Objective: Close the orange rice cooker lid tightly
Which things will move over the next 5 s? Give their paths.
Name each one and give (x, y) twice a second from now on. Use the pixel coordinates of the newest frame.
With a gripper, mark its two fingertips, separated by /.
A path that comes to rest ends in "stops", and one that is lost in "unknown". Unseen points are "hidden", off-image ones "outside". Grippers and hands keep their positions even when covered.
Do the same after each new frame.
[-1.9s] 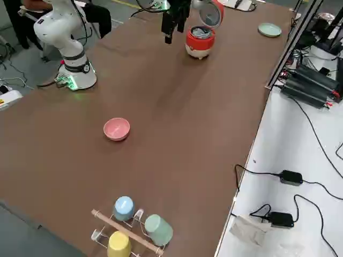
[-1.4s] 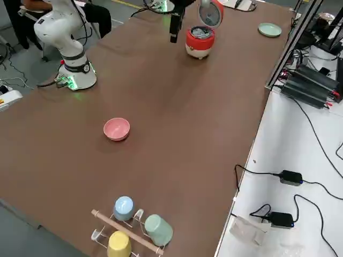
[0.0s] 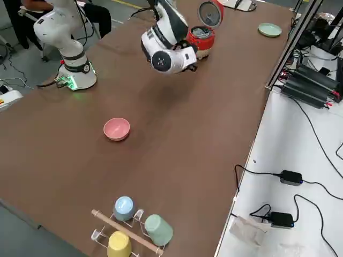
orange rice cooker lid: (211, 14) (211, 14) (206, 22) (202, 29) stops
robot's left gripper: outside (214, 3)/(214, 3) (208, 17)/(208, 17) (204, 26)/(204, 26) (204, 28)/(204, 28) (206, 27)/(206, 27) (218, 11)/(217, 9) outside outside outside outside
robot's right gripper: (193, 66)/(180, 60) (191, 71)/(181, 67) (192, 62)/(182, 58) (190, 58)/(182, 54) (191, 59)/(182, 55) (192, 55)/(184, 50) (193, 53)/(184, 48) (194, 53)/(185, 48) stops

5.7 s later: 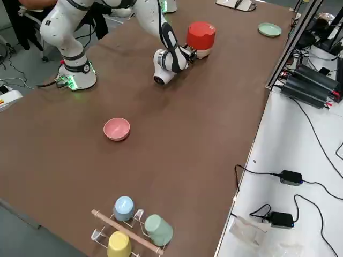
robot's right gripper: (195, 51)/(187, 46) (195, 50)/(188, 46) (195, 50)/(189, 47) (195, 49)/(190, 46) (195, 49)/(190, 46) (195, 49)/(190, 46) (198, 52)/(188, 46) (201, 54)/(190, 47) (206, 62)/(194, 55) (213, 69)/(200, 60) (216, 75)/(205, 63)

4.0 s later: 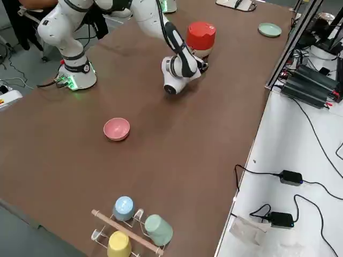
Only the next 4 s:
robot's right gripper: (206, 62)/(194, 55) (213, 69)/(200, 60) (216, 75)/(205, 63) (214, 72)/(210, 56) (203, 67)/(206, 52) (188, 60)/(195, 47) (174, 44)/(186, 33) (168, 40)/(180, 29) (167, 45)/(179, 36)

